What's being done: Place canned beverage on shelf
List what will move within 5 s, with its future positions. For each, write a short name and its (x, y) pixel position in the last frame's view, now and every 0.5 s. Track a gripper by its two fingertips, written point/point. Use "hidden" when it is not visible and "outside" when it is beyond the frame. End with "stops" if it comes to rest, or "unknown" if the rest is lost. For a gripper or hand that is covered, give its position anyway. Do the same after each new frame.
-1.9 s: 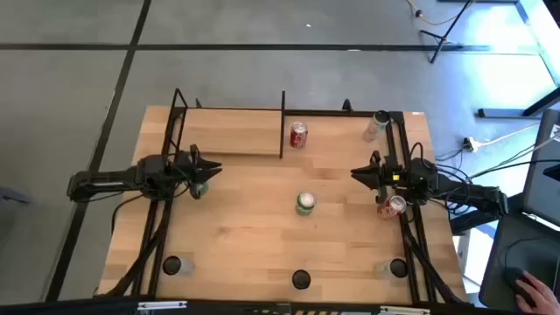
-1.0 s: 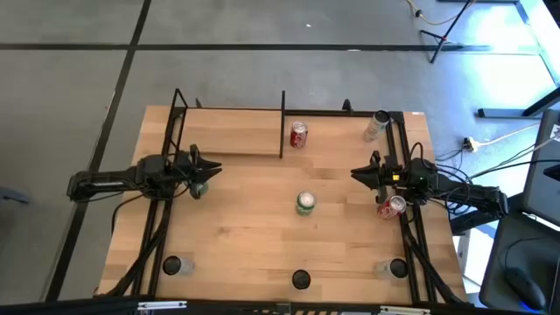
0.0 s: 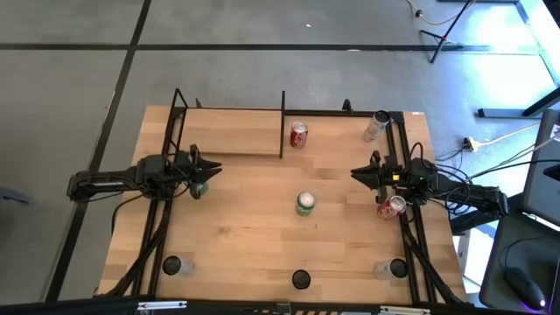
red soda can: (298, 135) (298, 135) (298, 135) (298, 135) (298, 135) (298, 135) (298, 135) (298, 135) (303, 126) (305, 111) (287, 91)
robot's left gripper: (222, 166)/(222, 170) (222, 166)/(222, 169) (220, 160)/(220, 164) (205, 136)/(206, 139) stops
robot's right gripper: (351, 175)/(351, 172) (352, 169)/(352, 167) (360, 146)/(361, 145) (362, 138)/(363, 137) (339, 120)/(341, 118) (313, 116)/(316, 113) (295, 128)/(305, 114) (295, 133)/(305, 120) (296, 130)/(303, 121) (307, 111)/(314, 100) (282, 84)/(291, 73)

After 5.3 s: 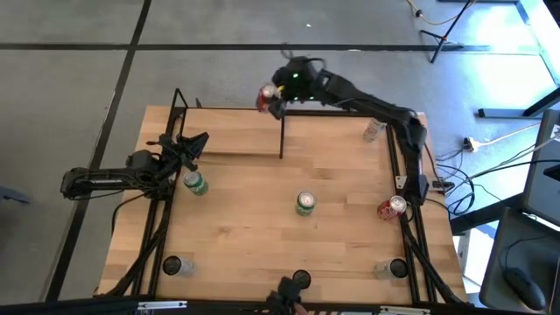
red soda can: (267, 98) (267, 119) (268, 122) (273, 120) stops
robot's left gripper: (208, 134)/(208, 136) (208, 134)/(209, 136) (208, 134)/(209, 136) (208, 134)/(209, 136) (208, 134)/(209, 136) (207, 133)/(208, 135) (215, 136)/(216, 143) (247, 143)/(249, 153) (256, 149)/(259, 156) stops
robot's right gripper: (265, 98)/(272, 87) (263, 117)/(270, 107) (264, 120)/(271, 111) (269, 118)/(276, 107) (268, 123)/(276, 110) (272, 115)/(279, 99) (300, 143)/(302, 125) (331, 161)/(330, 139) (366, 180)/(368, 160) (385, 206)/(389, 188) (392, 211)/(397, 194)

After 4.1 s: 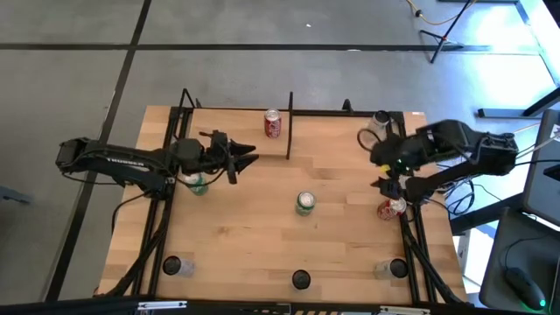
red soda can: (391, 207) (391, 208) (390, 208) (389, 208) (382, 210) (367, 214) (354, 216) (348, 212) stops
robot's right gripper: (372, 185)/(375, 165) (387, 210)/(391, 191) (392, 211)/(398, 193) (390, 214)/(396, 198) (387, 212)/(391, 199) (370, 213)/(373, 201) (354, 217)/(357, 204) (353, 219)/(356, 200) (346, 220)/(351, 201) (343, 217)/(348, 198) (342, 216)/(347, 198)

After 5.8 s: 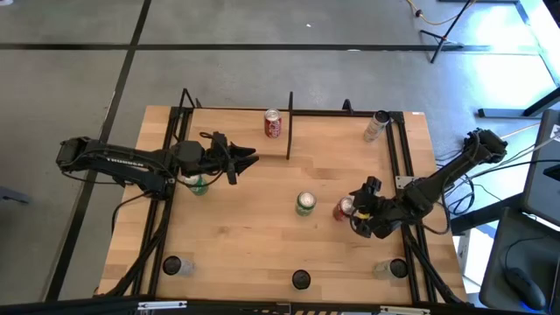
red soda can: (345, 208) (344, 209) (341, 207) (327, 183) (288, 136) (270, 131) (270, 136) (275, 138) stops
robot's left gripper: (256, 151)/(259, 157) (256, 151)/(259, 157) (256, 151)/(258, 158) (240, 147)/(241, 156) (232, 139)/(234, 149) (230, 136)/(233, 147) stops
robot's right gripper: (344, 214)/(349, 195) (340, 217)/(345, 199) (340, 213)/(345, 200) (326, 182)/(333, 168) (283, 136)/(293, 123) (264, 131)/(274, 120) (262, 137)/(272, 126) (265, 140)/(274, 129) (265, 140)/(278, 125) (265, 136)/(277, 122) (269, 137)/(281, 122)

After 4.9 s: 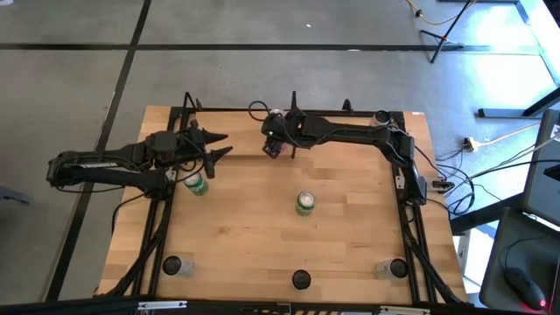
green soda can: (196, 183) (196, 183) (196, 183) (196, 183) (196, 183) (196, 183) (197, 184) (205, 182) (235, 162) (251, 155) (261, 153)
robot's left gripper: (228, 137)/(232, 147) (228, 142)/(232, 152) (213, 162)/(217, 170) (209, 163)/(218, 170) (200, 166)/(215, 173) (182, 173)/(199, 180) (188, 177)/(204, 185) (194, 178)/(205, 185) (225, 150)/(233, 161) (257, 145)/(262, 159) (262, 140)/(267, 154)
robot's right gripper: (271, 136)/(283, 122) (267, 139)/(277, 121) (301, 164)/(307, 144) (324, 164)/(331, 144) (322, 162)/(329, 142) (322, 162)/(328, 141) (322, 162)/(328, 141) (322, 162)/(328, 141) (306, 171)/(311, 150) (288, 149)/(288, 144) (282, 154)/(282, 152)

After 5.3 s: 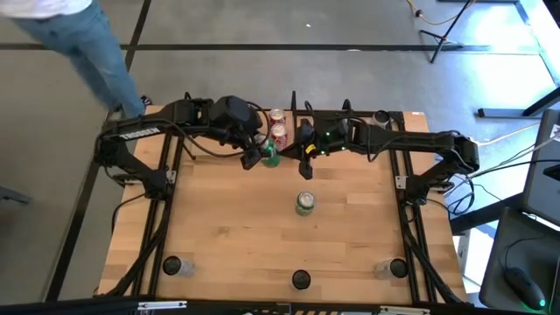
green soda can: (268, 151) (260, 142) (254, 128) (255, 125) (257, 125) (259, 124) (259, 124) hidden hidden hidden (259, 124)
robot's left gripper: (263, 135)/(269, 149) (255, 130)/(261, 144) (253, 114)/(257, 128) (260, 116)/(262, 128) (261, 116)/(263, 128) (261, 111)/(265, 127) (268, 102)/(270, 120) (282, 139)/(282, 158) (293, 174)/(283, 196) (300, 188)/(294, 208) (306, 187)/(306, 206)
robot's right gripper: (280, 156)/(280, 155) (284, 151)/(284, 151) (299, 139)/(299, 139) (302, 135)/(302, 135) (303, 132)/(304, 132) (304, 131)/(304, 131) (303, 137)/(303, 137) (310, 158)/(311, 154) (336, 188)/(344, 173) (349, 215)/(355, 198) (368, 224)/(371, 204)

